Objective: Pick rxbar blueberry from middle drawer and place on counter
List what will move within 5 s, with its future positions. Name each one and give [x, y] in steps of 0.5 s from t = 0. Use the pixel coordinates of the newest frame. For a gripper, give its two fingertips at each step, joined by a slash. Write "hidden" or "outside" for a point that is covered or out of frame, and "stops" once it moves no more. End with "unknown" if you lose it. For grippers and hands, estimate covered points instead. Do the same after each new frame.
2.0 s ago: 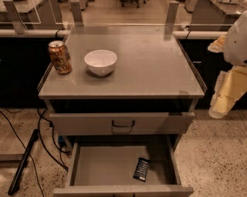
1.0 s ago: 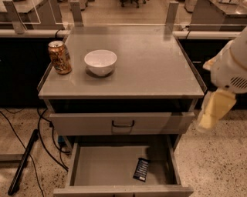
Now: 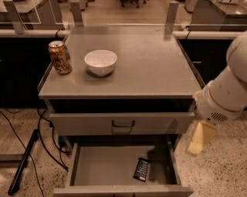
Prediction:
yellow two-finger gripper: [191, 154]/[194, 95] [182, 169]/[187, 115] [177, 176]/[185, 123] [173, 177]/[184, 126] [166, 179]/[179, 132] [159, 181]/[172, 136] [156, 183]/[169, 139] [154, 184]/[167, 142] [153, 182]/[165, 145] [152, 179]/[163, 148] [150, 181]/[161, 149]

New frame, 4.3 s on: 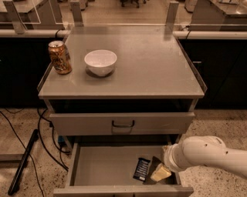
yellow two-finger gripper: [153, 179]/[164, 148] [151, 180]/[161, 148] [148, 182]/[159, 149] [146, 182]/[157, 150] [143, 182]/[153, 152] [140, 182]/[150, 154] [138, 182]/[147, 155] [135, 182]/[145, 155] [133, 182]/[144, 156] [136, 180]/[145, 154] [137, 183]/[148, 152]

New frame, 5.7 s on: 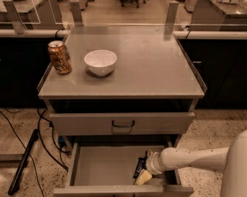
dark blue snack bar: [142, 170] [142, 170] [142, 170] [142, 169] [142, 169] [143, 169] [144, 168] [140, 170] [139, 168] [137, 166] [137, 165]
yellow two-finger gripper: [137, 184]/[149, 151] [137, 183]/[148, 152] [137, 182]/[147, 154] [137, 180]/[145, 156] [138, 175]/[143, 159] [139, 175]/[144, 159] [139, 174]/[145, 159] [137, 177]/[142, 159] [136, 177]/[140, 157] [135, 176]/[138, 154] [134, 175]/[138, 152]

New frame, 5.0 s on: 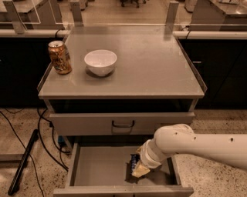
dark blue snack bar: [137, 165] [139, 155] [141, 147] [142, 138] [140, 127] [144, 102] [139, 83] [133, 78] [128, 78] stops
yellow two-finger gripper: [134, 175]/[138, 152] [135, 165]/[138, 143] [136, 158]/[140, 134] [137, 149]/[141, 125] [135, 137]/[140, 114] [137, 111]/[143, 89] [134, 90]/[141, 70] [127, 85]/[134, 67] [122, 83]/[130, 67] stops

